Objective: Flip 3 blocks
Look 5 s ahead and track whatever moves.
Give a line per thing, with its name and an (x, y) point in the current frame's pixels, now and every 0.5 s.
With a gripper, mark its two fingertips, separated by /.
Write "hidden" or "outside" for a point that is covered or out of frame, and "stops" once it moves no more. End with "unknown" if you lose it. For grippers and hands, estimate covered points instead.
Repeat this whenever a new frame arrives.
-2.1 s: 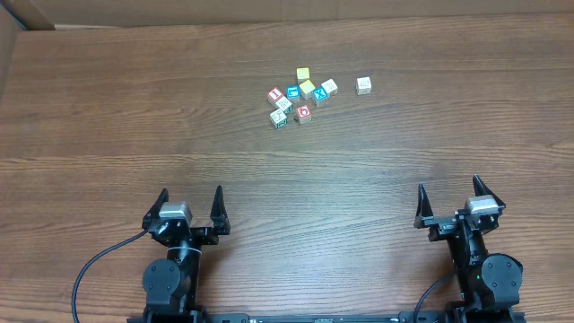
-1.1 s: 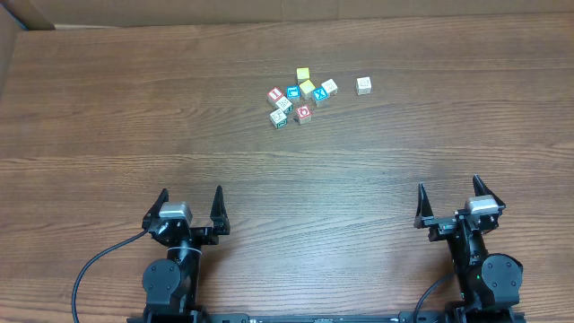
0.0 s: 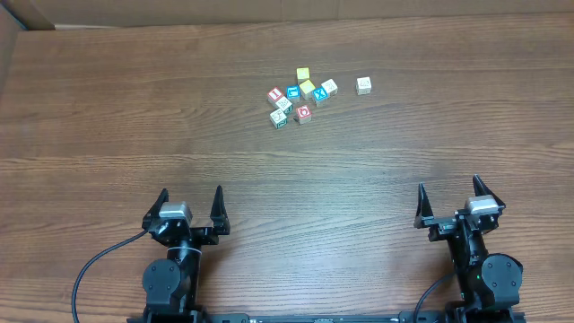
robot's right gripper: (421, 185)/(472, 177) (421, 185)/(472, 177) (421, 185)/(472, 177) (421, 185)/(472, 177) (421, 185)/(472, 177) (416, 185)/(463, 177) (435, 170)/(487, 161) (398, 111)/(441, 114) (321, 113)/(356, 113) (293, 113)/(331, 107) (341, 42)/(383, 45)

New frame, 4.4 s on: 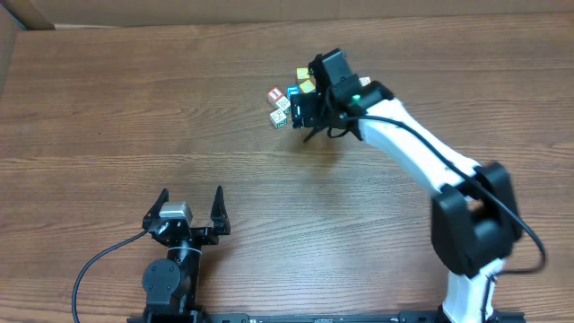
wooden letter block with blue face: (363, 85) (363, 85) (362, 88) (360, 95) (358, 101) (332, 133) (291, 182) (266, 211) (267, 212) (265, 215) hidden
robot's right gripper: (294, 112)/(330, 107) (326, 62)/(366, 63) (342, 67)/(379, 71) (353, 85)/(371, 86) (362, 89)/(371, 90) (324, 146)/(333, 146) (288, 179)/(327, 179) (294, 184)/(294, 184) (262, 201)/(295, 190) (256, 217)/(272, 206) (256, 218)/(272, 208)

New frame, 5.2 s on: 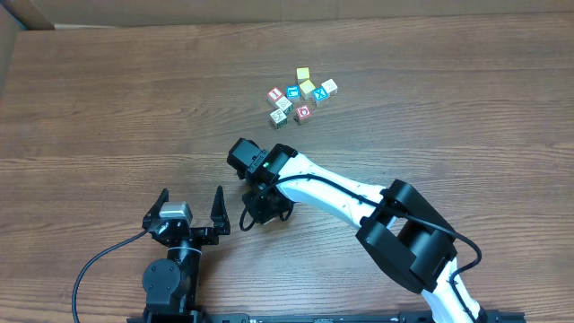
wooden block with red O: (303, 114) (303, 114) (303, 114) hidden (303, 114) hidden hidden hidden hidden hidden (303, 206)
robot's right gripper: (260, 217)/(270, 211) (290, 192)/(300, 190) (290, 192)/(308, 189) (272, 143)/(311, 140) (284, 99)/(320, 99) (289, 113)/(317, 112) (299, 113)/(318, 112) (311, 120)/(322, 119) (329, 124)/(343, 124) (328, 173)/(341, 174) (304, 191)/(341, 192)

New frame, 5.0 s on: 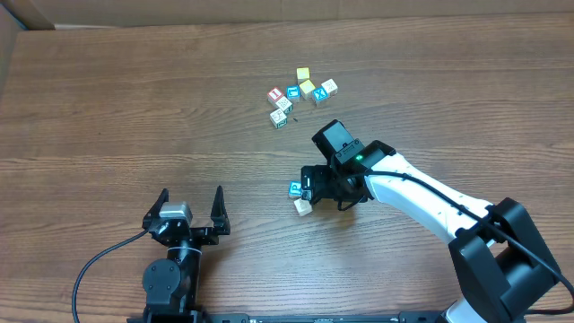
wooden block with red O: (303, 206) (303, 206) hidden hidden hidden (325, 185) hidden hidden hidden (322, 174) (318, 157)
robot's right gripper: (304, 191)/(341, 192) (316, 206)/(316, 206) (287, 216)/(287, 216) (296, 212)/(302, 211) (311, 193)/(320, 193) (322, 165)/(343, 167) (314, 182)/(339, 184) (315, 183)/(334, 184) (325, 192)/(335, 193) (305, 183)/(341, 185) (311, 163)/(331, 164)

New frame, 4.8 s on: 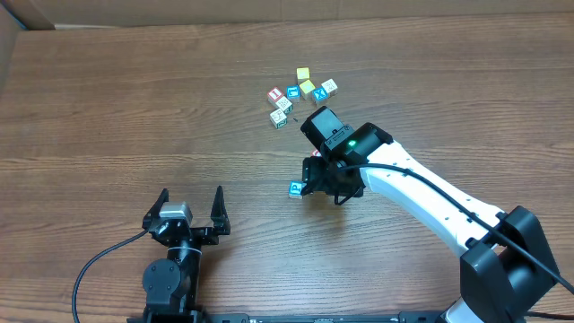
wooden block with red O: (318, 157) hidden hidden hidden (323, 184) (321, 194) (320, 204) (320, 204) hidden hidden (319, 196)
robot's right gripper: (309, 185)/(339, 187) (295, 147)/(328, 144) (308, 152)/(329, 149) (314, 160)/(327, 158) (317, 178)/(330, 178) (312, 181)/(329, 184) (314, 180)/(333, 183) (346, 202)/(346, 202) (331, 222)/(331, 222) (318, 211)/(318, 211) (324, 188)/(324, 188)

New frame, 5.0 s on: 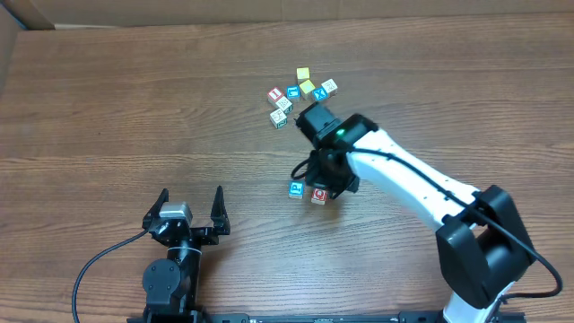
wooden block with red O: (319, 196) (317, 194) (314, 193) (312, 192) (307, 194) stops
robot's right gripper: (325, 186)/(325, 186) (335, 198)/(335, 198) (325, 194)/(325, 194) (322, 189)/(322, 189) (317, 193)/(317, 193) (317, 185)/(317, 185) (304, 148)/(304, 148) (295, 162)/(295, 162) (297, 175)/(297, 175) (299, 178)/(299, 178) (297, 180)/(297, 180)

